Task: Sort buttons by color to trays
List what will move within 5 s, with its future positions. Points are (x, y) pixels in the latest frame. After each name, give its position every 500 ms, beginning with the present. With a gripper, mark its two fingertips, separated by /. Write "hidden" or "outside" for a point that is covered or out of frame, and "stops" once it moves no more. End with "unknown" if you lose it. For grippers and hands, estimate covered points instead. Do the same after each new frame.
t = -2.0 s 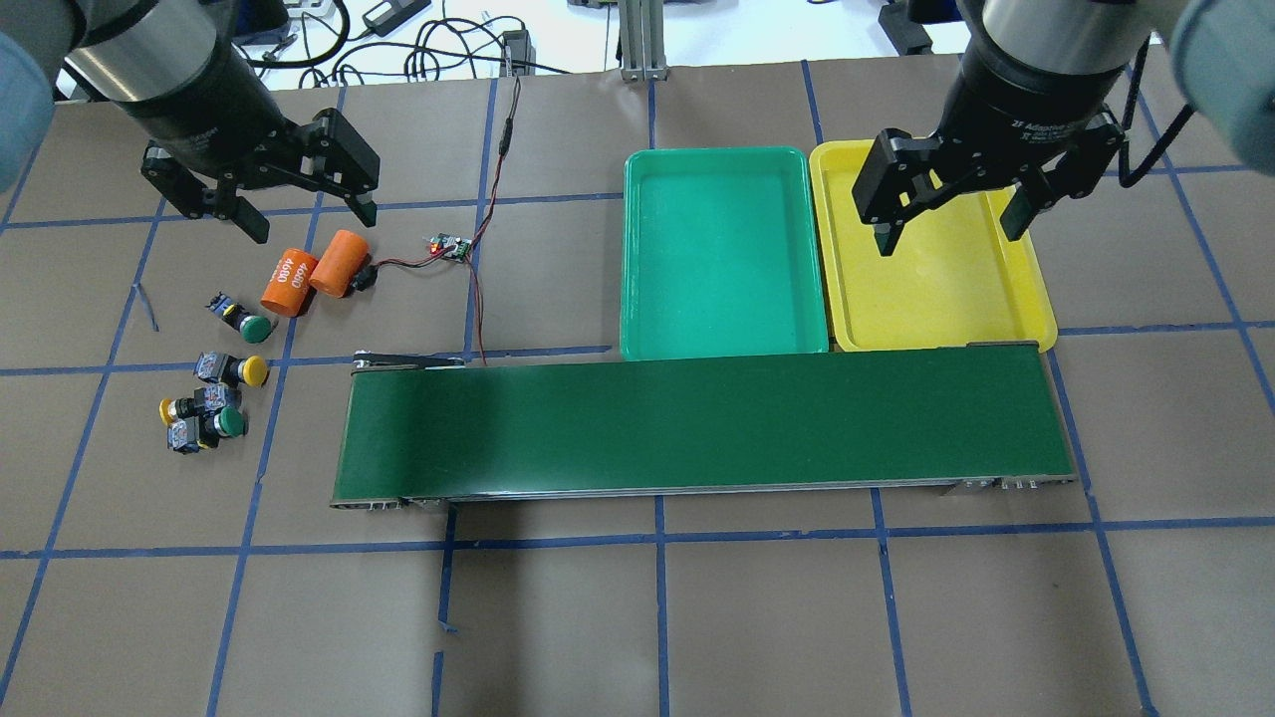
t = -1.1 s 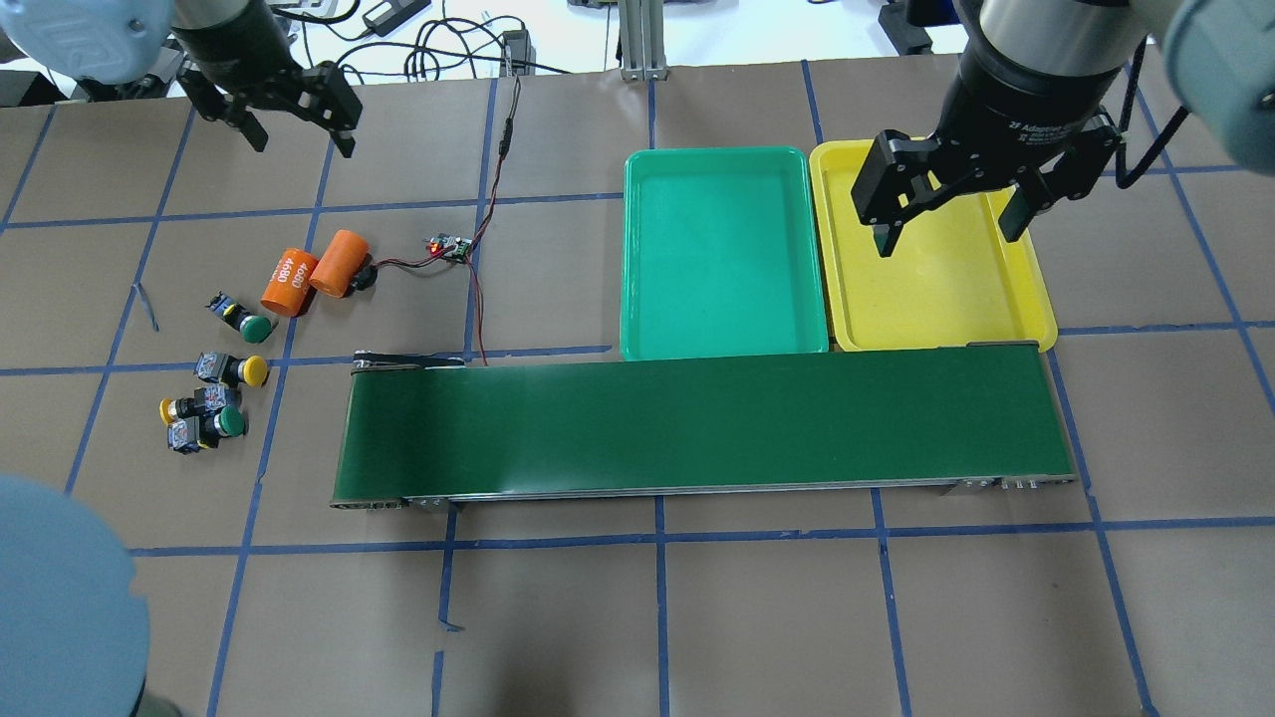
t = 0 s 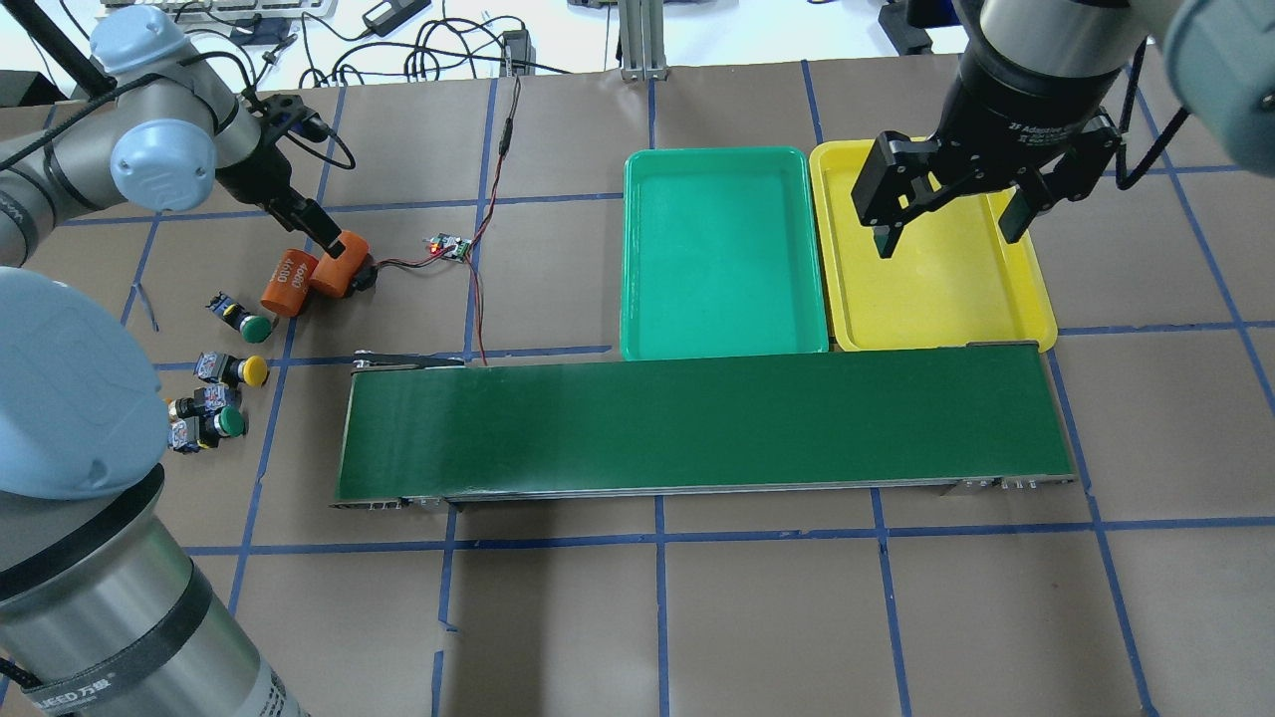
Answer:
plain orange cylinder: (341, 261) (341, 261) (334, 259) (332, 276) (344, 321) (359, 364) (383, 390) (410, 406) (433, 414) (454, 418) (470, 418)
orange cylinder marked 4680: (289, 281) (289, 281) (268, 275) (247, 269) hidden hidden hidden (153, 237) hidden hidden (167, 241)
robot's left gripper: (296, 227)/(338, 251) (310, 248)/(348, 271) (328, 260)/(349, 272) (302, 243)/(327, 254) (324, 268)/(350, 285) (356, 356)/(372, 386) (391, 376)/(396, 413) (414, 388)/(422, 426) (388, 345)/(413, 410) (290, 263)/(334, 312) (171, 211)/(224, 241)
robot's right gripper: (887, 247)/(1001, 235) (887, 247)/(1002, 235) (886, 247)/(1001, 235) (886, 249)/(1001, 237) (885, 251)/(1000, 239) (883, 251)/(997, 240) (879, 264)/(991, 252) (879, 266)/(992, 254) (886, 267)/(1001, 255) (894, 266)/(1010, 252) (881, 278)/(996, 263)

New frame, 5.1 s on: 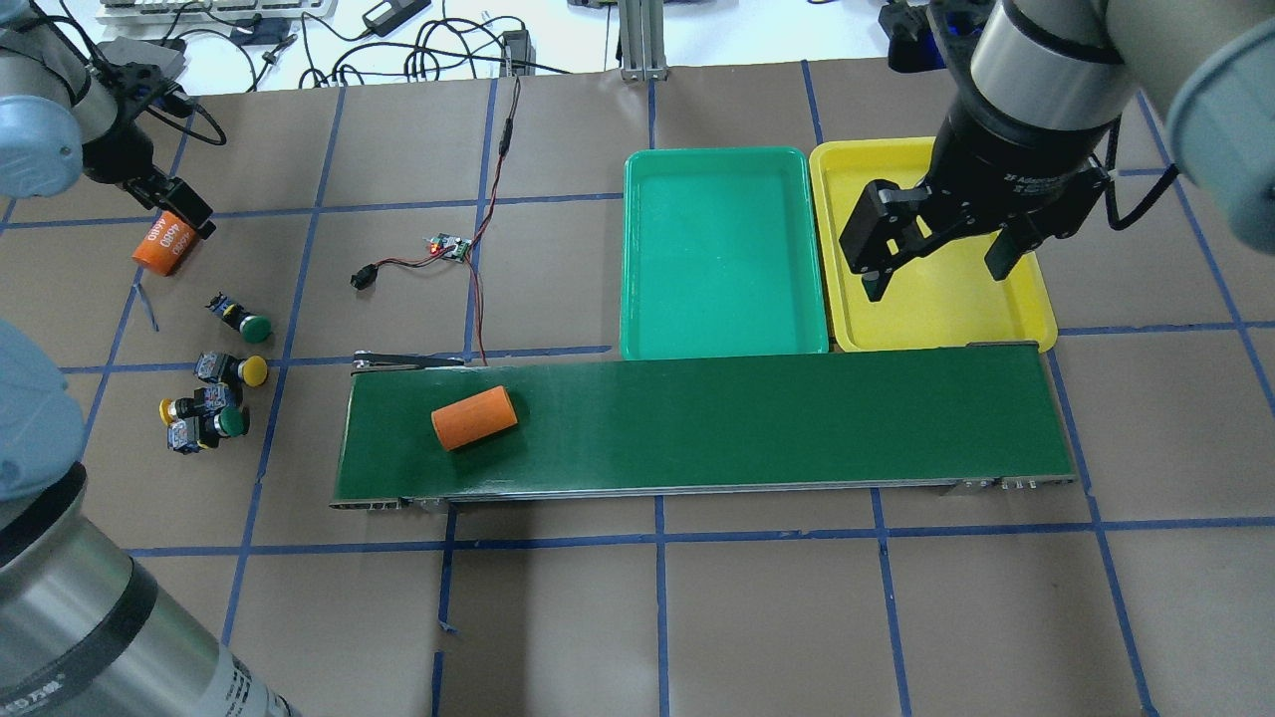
plain orange cylinder: (474, 418) (490, 417) (506, 416) (521, 415) (536, 415) (550, 414) (565, 414) (581, 414) (592, 412) (611, 412) (629, 411)
orange cylinder marked 4680: (167, 241) (166, 243) (165, 245) (186, 227) (207, 208) (286, 256) (352, 338) (405, 382) (435, 395) (461, 435) (478, 425)
robot's left gripper: (156, 205)/(209, 232) (120, 194)/(173, 218) (150, 220)/(196, 240) (155, 216)/(180, 229) (188, 189)/(211, 205) (314, 245)/(329, 271) (376, 329)/(382, 364) (431, 362)/(433, 400) (445, 351)/(457, 411) (340, 298)/(376, 351) (217, 237)/(256, 272)
robot's right gripper: (875, 287)/(988, 270) (840, 314)/(948, 287) (812, 326)/(916, 295) (840, 323)/(948, 293) (878, 320)/(996, 303) (925, 308)/(1045, 303) (926, 313)/(1045, 308) (909, 318)/(1025, 314) (891, 320)/(1006, 317) stops

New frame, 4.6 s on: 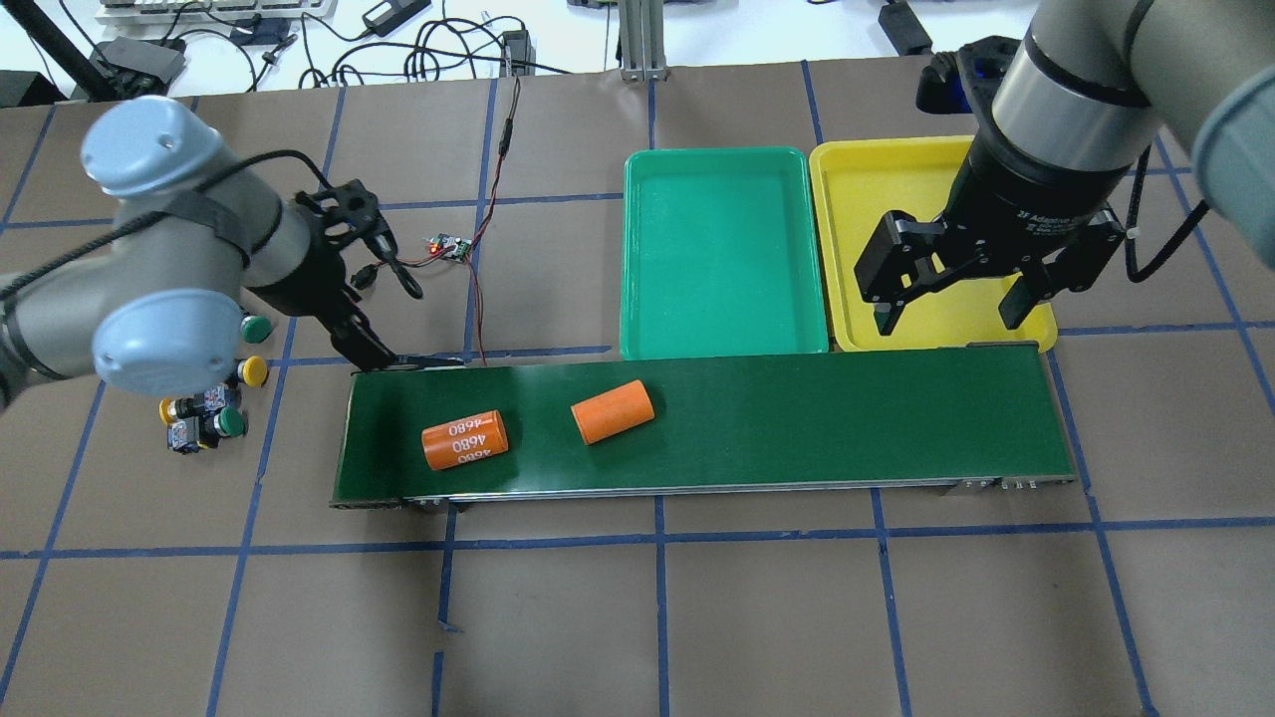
plain orange cylinder: (614, 412) (631, 411) (645, 410) (665, 408) (680, 408) (697, 408) (707, 407) (727, 406) (747, 406) (763, 405) (781, 404)
orange cylinder marked 4680: (464, 440) (480, 423) (490, 406) (513, 422) (530, 423) (546, 420) (556, 418) (576, 417) (596, 416) (612, 415) (629, 414)
green push button: (239, 317) (239, 317) (239, 317) (239, 317) (239, 317) (239, 317) (239, 317) (244, 321) (269, 325) (307, 328) (350, 341)
robot's left gripper: (317, 288)/(354, 338) (214, 236)/(253, 270) (220, 259)/(259, 284) (222, 284)/(263, 303) (205, 305)/(250, 323) (200, 292)/(246, 309) (220, 296)/(264, 311) (230, 307)/(273, 322) (234, 308)/(273, 322) (248, 290)/(292, 296) (328, 340)/(386, 331)
robot's right gripper: (885, 323)/(999, 319) (884, 324)/(998, 320) (881, 299)/(994, 293) (876, 262)/(984, 251) (875, 257)/(982, 244) (879, 263)/(986, 249) (883, 264)/(990, 249) (885, 272)/(991, 256) stops

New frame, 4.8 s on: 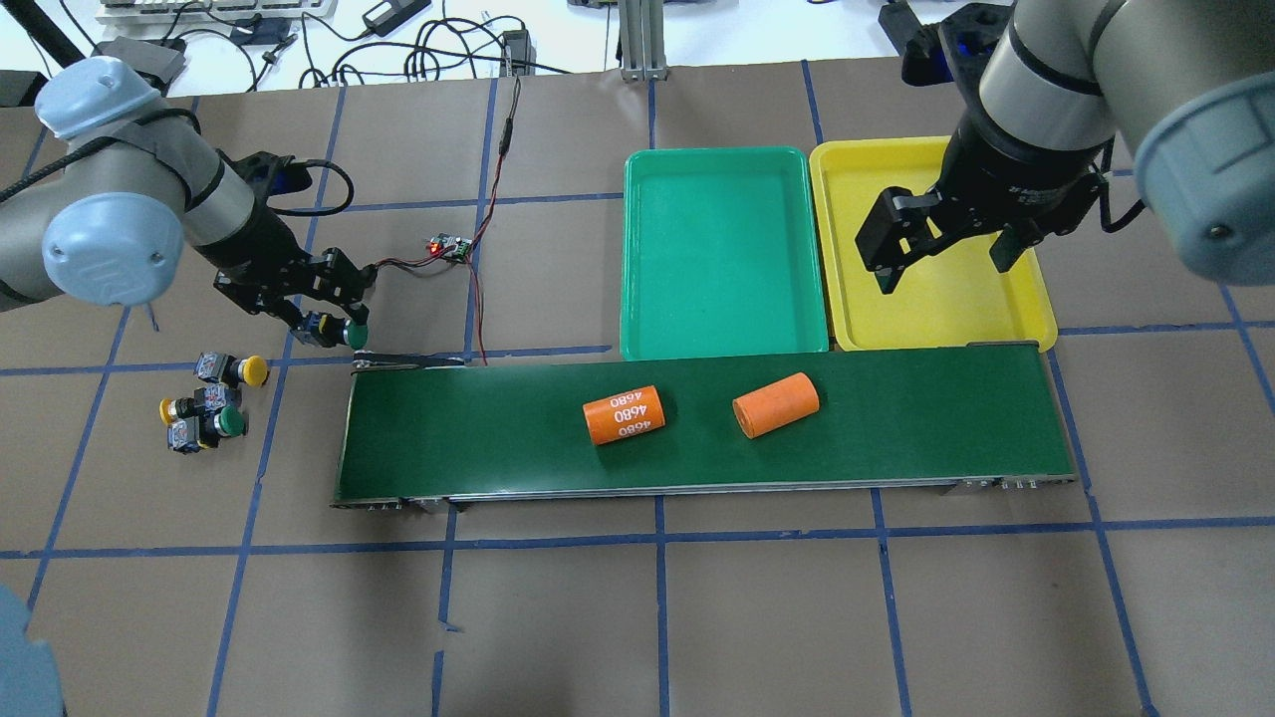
plain orange cylinder: (775, 404) (793, 403) (811, 402) (827, 402) (844, 402) (857, 402) (878, 401) (897, 400) (913, 400) (929, 397) (947, 395)
orange cylinder marked 4680: (624, 414) (641, 414) (657, 414) (676, 412) (693, 412) (704, 412) (725, 411) (744, 410) (759, 410) (775, 408) (793, 408)
green push button: (333, 331) (388, 363) (442, 394) (461, 391) (478, 392) (489, 392) (508, 391) (526, 390) (540, 388) (556, 388) (573, 388)
yellow push button: (231, 368) hidden hidden (231, 368) (231, 368) (231, 368) (231, 368) (234, 370) (241, 372) (237, 357) (297, 346)
robot's left gripper: (303, 322)/(358, 316) (384, 388)/(446, 375) (408, 379)/(475, 367) (329, 336)/(403, 322) (200, 291)/(267, 288) (174, 329)/(229, 325) (195, 338)/(244, 332) (211, 352)/(258, 344) (220, 373)/(270, 371) (216, 355)/(262, 358) (242, 325)/(296, 328)

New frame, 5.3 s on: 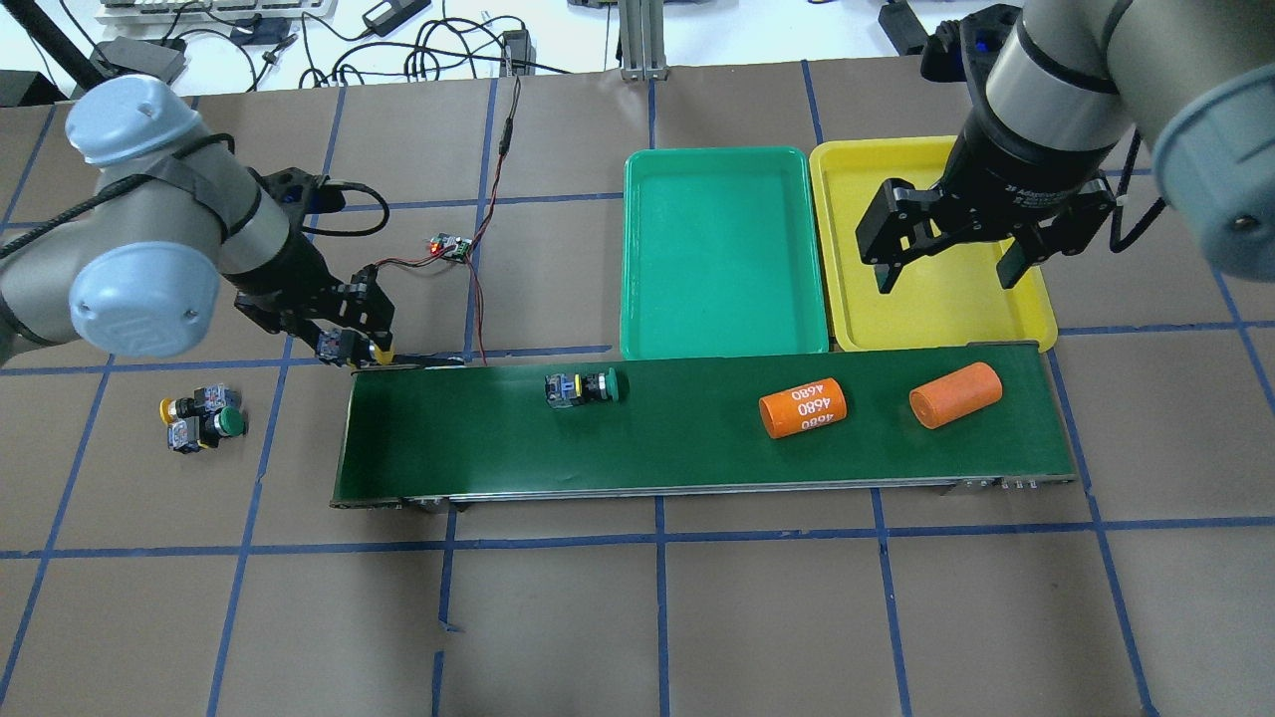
plain orange cylinder: (956, 394) (971, 394) (983, 394) (1005, 392) (1014, 392) (1035, 391) (1046, 390) hidden hidden hidden hidden
orange cylinder marked 4680: (803, 408) (818, 408) (830, 406) (852, 406) (861, 406) (880, 405) (890, 404) (911, 403) (928, 404) (945, 404) (960, 404)
green push button: (582, 388) (596, 386) (607, 386) (629, 386) (638, 386) (657, 385) (667, 384) (685, 384) (700, 383) (716, 381) (732, 380)
yellow push button: (355, 349) (435, 406) (445, 405) (467, 400) (476, 400) (494, 399) (504, 398) (521, 398) (536, 397) (551, 396) (567, 396)
robot's left gripper: (318, 342)/(376, 341) (408, 405)/(468, 402) (367, 370)/(440, 363) (217, 343)/(288, 327) (132, 372)/(204, 354) (141, 382)/(208, 371) (149, 399)/(208, 381) (162, 406)/(219, 381) (172, 406)/(227, 380) (183, 410)/(239, 387) (151, 379)/(210, 370)
robot's right gripper: (886, 282)/(997, 279) (888, 281)/(999, 277) (890, 281)/(1001, 278) (891, 299)/(1001, 291) (904, 328)/(1010, 308) (897, 376)/(984, 337) (870, 409)/(923, 349) (864, 415)/(882, 339) (880, 431)/(880, 352) (884, 442)/(881, 363) (878, 458)/(874, 381)

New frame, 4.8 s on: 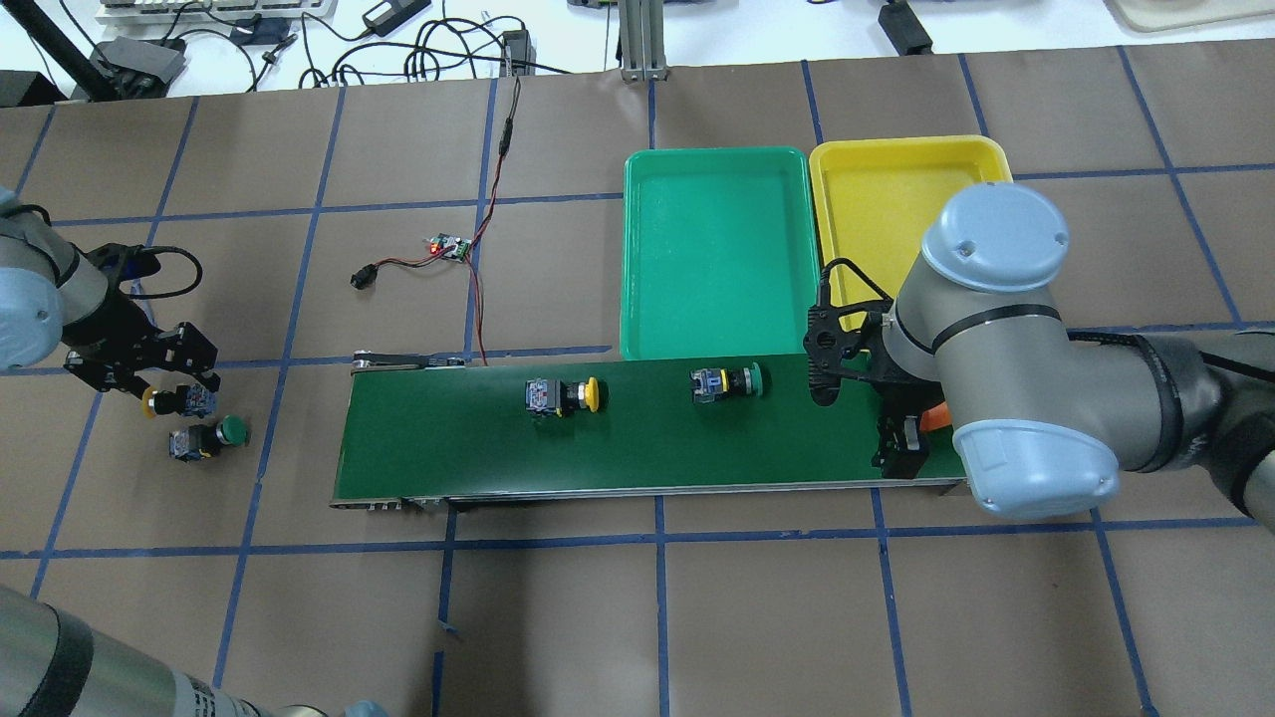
plain orange cylinder: hidden hidden hidden hidden hidden hidden hidden (1126, 349) (1126, 349) hidden (1130, 374)
orange cylinder marked 4680: (956, 404) (967, 403) hidden hidden hidden hidden hidden hidden hidden (1132, 422) (1132, 422)
green push button: (727, 380) (743, 380) (754, 380) (773, 380) (789, 380) (806, 379) (822, 378) (841, 377) (853, 381) (851, 343) (812, 298)
yellow push button: (562, 396) (579, 396) (591, 395) (610, 394) (622, 394) (640, 393) (657, 392) (674, 392) (688, 392) (707, 391) (723, 390)
yellow push button: (179, 400) (240, 336) (342, 354) (434, 386) (446, 386) (465, 386) (482, 386) (499, 386) (513, 386) (530, 385) (546, 384)
robot's left gripper: (162, 400)/(218, 387) (202, 329)/(264, 327) (354, 351)/(413, 353) (410, 374)/(469, 380) (349, 351)/(421, 354) (187, 359)/(256, 344) (159, 423)/(221, 398) (168, 422)/(224, 396) (182, 437)/(236, 409) (191, 449)/(245, 418) (196, 429)/(248, 406)
robot's right gripper: (880, 457)/(876, 379) (873, 446)/(869, 371) (869, 424)/(864, 350) (867, 417)/(863, 343) (867, 416)/(863, 343) (868, 417)/(863, 343) (866, 417)/(862, 343) (866, 416)/(862, 346) (863, 400)/(860, 369) (858, 361)/(855, 336) (819, 302)/(816, 278)

